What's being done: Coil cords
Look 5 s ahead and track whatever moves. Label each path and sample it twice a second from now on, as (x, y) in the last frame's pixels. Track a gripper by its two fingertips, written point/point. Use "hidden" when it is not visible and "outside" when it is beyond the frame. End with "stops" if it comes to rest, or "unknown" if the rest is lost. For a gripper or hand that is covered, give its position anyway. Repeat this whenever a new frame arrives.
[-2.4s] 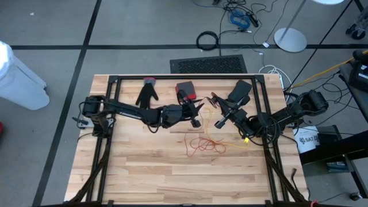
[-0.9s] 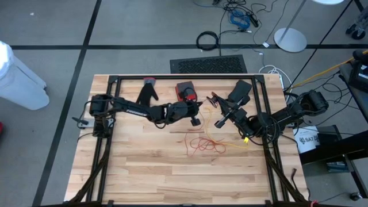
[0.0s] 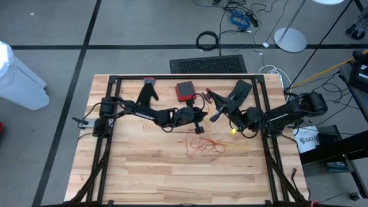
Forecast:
spool of red wire: (208, 96) (206, 94) (205, 95) (205, 96) (205, 98) (204, 99) (203, 100) (203, 99) (204, 98) (204, 99) (202, 100)
robot's left gripper: (207, 113)/(207, 113) (211, 117)/(211, 117) (207, 113)/(207, 113) (203, 105)/(203, 105) (194, 93)/(194, 93) (189, 93)/(189, 93) (197, 102)/(197, 102) (204, 107)/(204, 107) (205, 108)/(205, 108) (207, 107)/(207, 107) (201, 103)/(201, 103)
robot's right gripper: (212, 93)/(212, 93) (210, 91)/(210, 91) (207, 93)/(207, 93) (207, 94)/(207, 94) (206, 95)/(206, 95) (206, 97)/(206, 97) (205, 98)/(205, 98) (207, 95)/(207, 95) (207, 94)/(207, 94) (204, 95)/(204, 95) (202, 97)/(202, 97)

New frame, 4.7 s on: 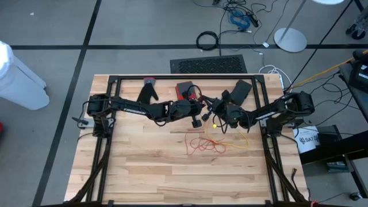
robot's left gripper: (205, 105)/(205, 105) (198, 101)/(198, 101) (193, 97)/(193, 98) (193, 99)/(194, 100) (192, 101)/(192, 102) (188, 104)/(188, 106) (183, 105)/(183, 106) (180, 108)/(180, 109) (177, 108)/(177, 110) (174, 110)/(174, 113) (173, 108)/(173, 112)

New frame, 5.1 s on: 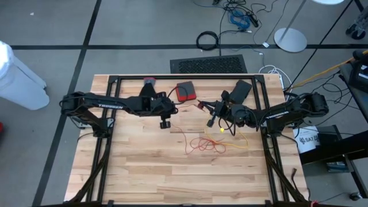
robot's left gripper: (172, 109)/(173, 112) (176, 109)/(176, 112) (179, 106)/(179, 109) (179, 107)/(179, 107) (186, 112)/(186, 112) (186, 111)/(186, 113) (177, 107)/(178, 111) (177, 103)/(179, 109) (180, 104)/(181, 107) (181, 107)/(181, 109) (180, 107)/(180, 110)

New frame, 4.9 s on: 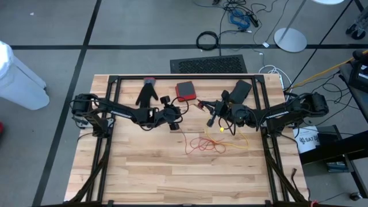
spool of red wire: (201, 105) (201, 105) (201, 105) (200, 106) (197, 104) (195, 102) (194, 102) (194, 103) (194, 104) (194, 107) (195, 107)
robot's left gripper: (180, 107)/(180, 109) (179, 108)/(180, 111) (180, 109)/(180, 109) (182, 107)/(182, 107) (194, 108)/(194, 108) (199, 109)/(199, 109) (198, 110)/(198, 110) (193, 105)/(193, 105) (187, 101)/(187, 101) (186, 102)/(187, 103) (185, 105)/(186, 106)
robot's right gripper: (202, 102)/(202, 102) (202, 102)/(202, 102) (202, 102)/(202, 102) (200, 103)/(200, 103) (199, 100)/(199, 100) (195, 97)/(195, 97) (195, 98)/(195, 98) (194, 100)/(194, 100) (194, 102)/(194, 102) (195, 104)/(195, 104) (196, 104)/(196, 104)

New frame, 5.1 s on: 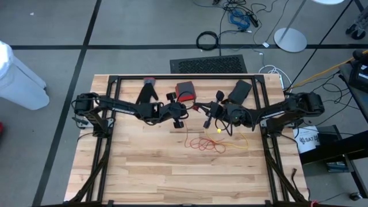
robot's left gripper: (185, 106)/(185, 107) (185, 108)/(185, 109) (183, 113)/(183, 114) (181, 114)/(181, 116) (179, 111)/(179, 114) (176, 115)/(176, 117) (181, 116)/(182, 119) (184, 121)/(185, 123) (186, 120)/(187, 124) (187, 123)/(188, 128) (188, 124)/(189, 129)

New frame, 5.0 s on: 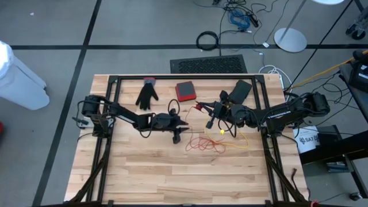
spool of red wire: (199, 107) (199, 107) (199, 107) (198, 108) (199, 109) (197, 109) (194, 108) (191, 106) (187, 102) stops
robot's left gripper: (188, 124)/(189, 129) (189, 122)/(190, 126) (189, 122)/(190, 122) (191, 118)/(191, 118) (190, 113)/(190, 113) (188, 107)/(188, 107) (189, 108)/(189, 108) (193, 111)/(193, 111) (200, 119)/(200, 119) (198, 120)/(198, 121) (194, 121)/(194, 121)
robot's right gripper: (200, 103)/(200, 103) (200, 103)/(200, 103) (200, 103)/(200, 103) (199, 104)/(199, 104) (200, 105)/(200, 105) (203, 109)/(203, 109) (199, 110)/(199, 110) (195, 100)/(195, 100) (190, 97)/(190, 97) (190, 98)/(190, 98) (188, 102)/(188, 102)

